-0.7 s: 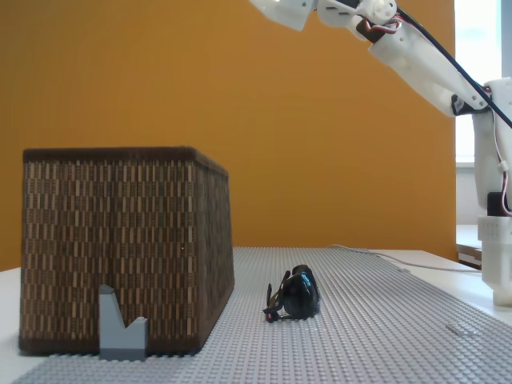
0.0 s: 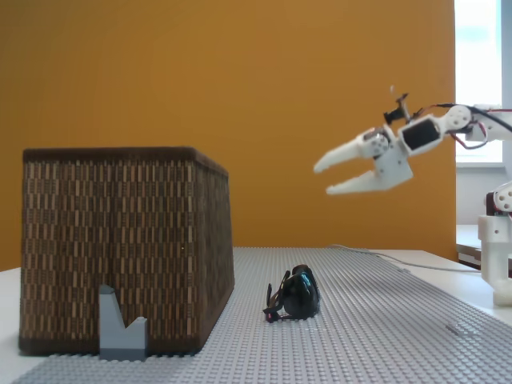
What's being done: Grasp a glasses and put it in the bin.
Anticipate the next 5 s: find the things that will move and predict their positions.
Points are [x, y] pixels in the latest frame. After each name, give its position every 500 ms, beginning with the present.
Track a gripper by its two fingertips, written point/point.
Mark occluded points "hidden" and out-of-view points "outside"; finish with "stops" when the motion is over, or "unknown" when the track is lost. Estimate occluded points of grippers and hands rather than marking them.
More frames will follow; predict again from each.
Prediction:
black sunglasses: [294, 294] [294, 294] [294, 294] [294, 294] [309, 287] [311, 158] [291, 94] [240, 123] [197, 132] [176, 146] hidden
gripper: [322, 189]/[314, 172] [333, 242]/[315, 224] [334, 279]/[314, 265] [312, 273]/[295, 255] [309, 287]/[307, 285] [298, 188]/[298, 188] [293, 81]/[293, 81] [232, 166]/[232, 166] [206, 99]/[206, 99] [217, 171]/[217, 171] [216, 173]/[197, 142]

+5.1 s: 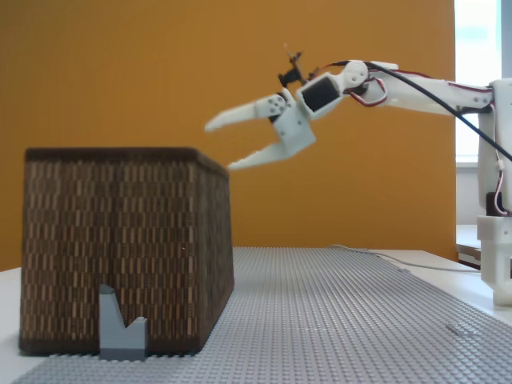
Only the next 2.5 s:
gripper: [220, 170]/[201, 138] [314, 61]/[308, 25] [360, 90]/[352, 56] [357, 89]/[354, 54] [350, 90]/[348, 56] [368, 102]/[362, 69]

